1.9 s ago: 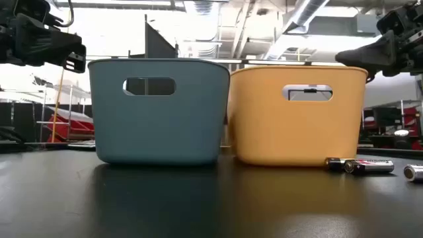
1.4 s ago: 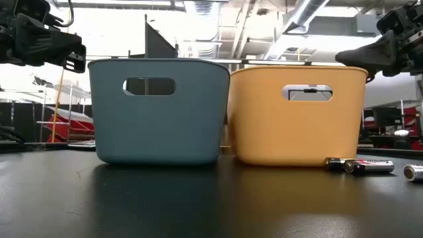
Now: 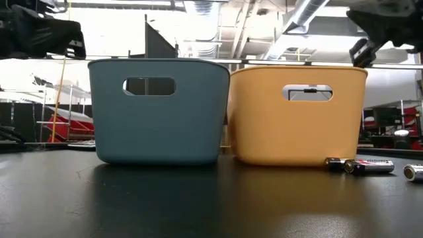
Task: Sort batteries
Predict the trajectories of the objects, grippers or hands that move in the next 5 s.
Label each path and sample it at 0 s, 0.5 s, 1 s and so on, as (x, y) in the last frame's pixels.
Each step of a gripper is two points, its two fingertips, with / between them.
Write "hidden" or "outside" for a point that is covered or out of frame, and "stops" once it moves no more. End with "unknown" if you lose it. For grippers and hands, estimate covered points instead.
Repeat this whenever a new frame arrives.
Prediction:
silver and black battery: (416, 173) (416, 173) (416, 173) (416, 173) (417, 173) (417, 173) (417, 173) (416, 173) (417, 172) (407, 134) (333, 72)
left gripper: (78, 25)/(82, 34) (79, 19)/(82, 33) (77, 21)/(85, 31) (75, 22)/(88, 29) (75, 28)/(88, 34) (76, 34)/(87, 38) stops
right gripper: (347, 13)/(353, 53) (342, 1)/(345, 30) outside outside outside outside outside outside outside (422, 141)/(419, 130) (344, 77)/(339, 70)

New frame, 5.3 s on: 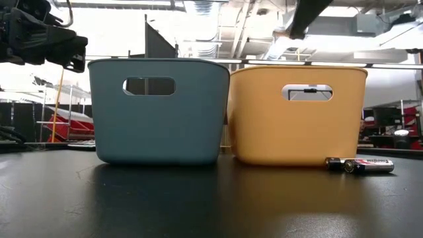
left gripper: (76, 35)/(87, 41) (65, 45)/(79, 48) (54, 56)/(71, 55) (48, 62)/(66, 59) outside outside outside outside outside outside outside

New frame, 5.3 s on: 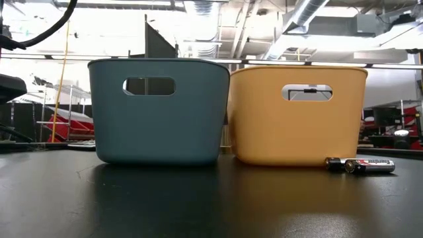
copper and black battery: hidden hidden hidden hidden (75, 37) (133, 36) hidden hidden hidden hidden hidden
left gripper: outside outside outside outside (67, 56)/(78, 38) (123, 51)/(126, 42) (137, 54)/(134, 49) (151, 58)/(143, 56) (156, 54)/(144, 54) (132, 23)/(123, 20) (124, 17)/(116, 15)

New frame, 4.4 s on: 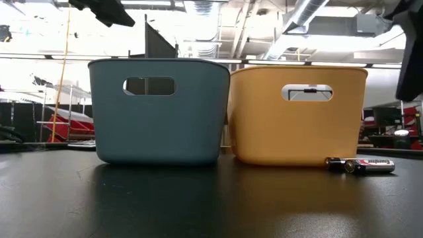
silver and black battery: (369, 166) (369, 166) (369, 166) (369, 167) (371, 168) (372, 168) (386, 161) (350, 96) (297, 22) hidden hidden
left gripper: (134, 24)/(124, 21) (124, 17)/(116, 15) (124, 17)/(116, 15) (124, 17)/(116, 15) (123, 20)/(115, 17) (122, 21)/(114, 18) (110, 34)/(106, 17) (97, 36)/(101, 17) (86, 39)/(96, 19) (56, 56)/(81, 31) outside
right gripper: (408, 100)/(398, 97) outside (411, 170)/(385, 157) (399, 175)/(378, 163) (391, 178)/(376, 166) (391, 177)/(378, 167) (411, 171)/(396, 157) (375, 104)/(361, 91) (308, 28)/(299, 23) (295, 48)/(289, 41) (293, 50)/(286, 42)

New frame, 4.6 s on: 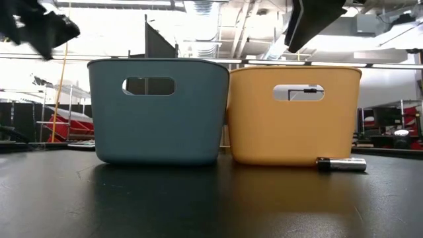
copper and black battery: hidden hidden hidden hidden hidden hidden hidden hidden hidden (110, 53) (139, 81)
left gripper: (50, 59)/(78, 33) outside outside outside outside outside outside outside outside (110, 60)/(110, 51) (141, 83)/(132, 81)
right gripper: (293, 52)/(287, 44) (292, 50)/(286, 42) (292, 48)/(286, 40) (292, 48)/(286, 40) (290, 48)/(284, 40) (291, 48)/(284, 40) (291, 48)/(284, 40) (291, 48)/(284, 40) (292, 46)/(285, 39) (305, 36)/(295, 33) (344, 13)/(329, 22)

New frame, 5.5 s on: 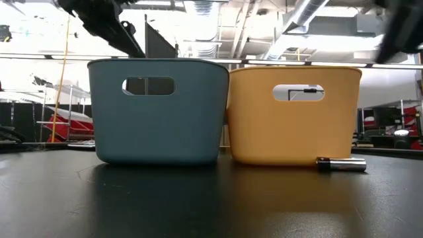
silver and black battery: (341, 165) (341, 165) (341, 165) (341, 165) (341, 165) (348, 163) (379, 152) hidden hidden (286, 59) hidden
left gripper: (147, 60)/(137, 59) (137, 44)/(130, 39) (134, 45)/(127, 40) (133, 46)/(126, 41) (132, 47)/(125, 42) (128, 52)/(121, 46) (126, 49)/(119, 43) (117, 50)/(115, 42) (61, 64)/(82, 41) (16, 75)/(57, 40) outside
right gripper: (405, 52)/(379, 62) (407, 154)/(390, 146) (378, 170)/(364, 156) (362, 175)/(351, 160) (355, 174)/(348, 162) (365, 172)/(357, 159) (405, 163)/(391, 145) outside outside (292, 62)/(291, 57) (286, 63)/(288, 58)

